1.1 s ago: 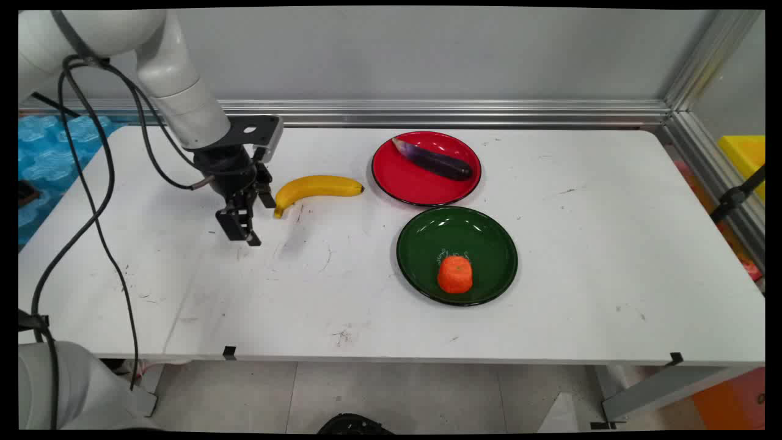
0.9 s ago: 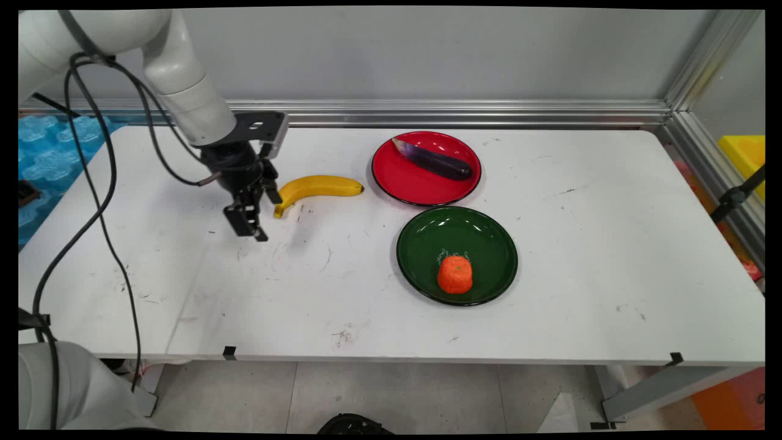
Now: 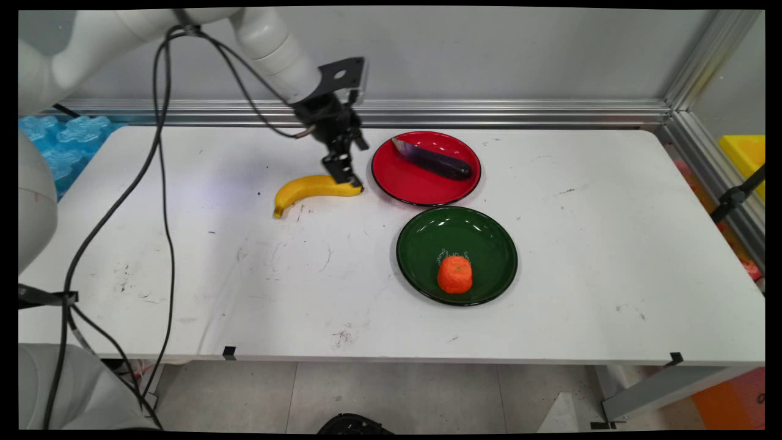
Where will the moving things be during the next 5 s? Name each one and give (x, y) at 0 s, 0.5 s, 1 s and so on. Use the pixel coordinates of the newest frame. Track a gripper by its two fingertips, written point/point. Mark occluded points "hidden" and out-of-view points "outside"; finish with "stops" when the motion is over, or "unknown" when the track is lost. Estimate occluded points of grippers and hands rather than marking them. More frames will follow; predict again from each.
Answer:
purple eggplant: (434, 160) (434, 160) (434, 160) (434, 160) (434, 160) (433, 157) (434, 154) (436, 152) (444, 172) (449, 199) (453, 218)
black robot gripper: (357, 185)/(364, 148) (400, 165)/(405, 130) (415, 166)/(420, 133) (425, 170)/(430, 139) (429, 170)/(436, 143) (432, 163)/(435, 149) (433, 159)/(436, 145) (437, 157)/(440, 143) (445, 178)/(448, 164) (450, 206)/(454, 191) (455, 225)/(458, 209)

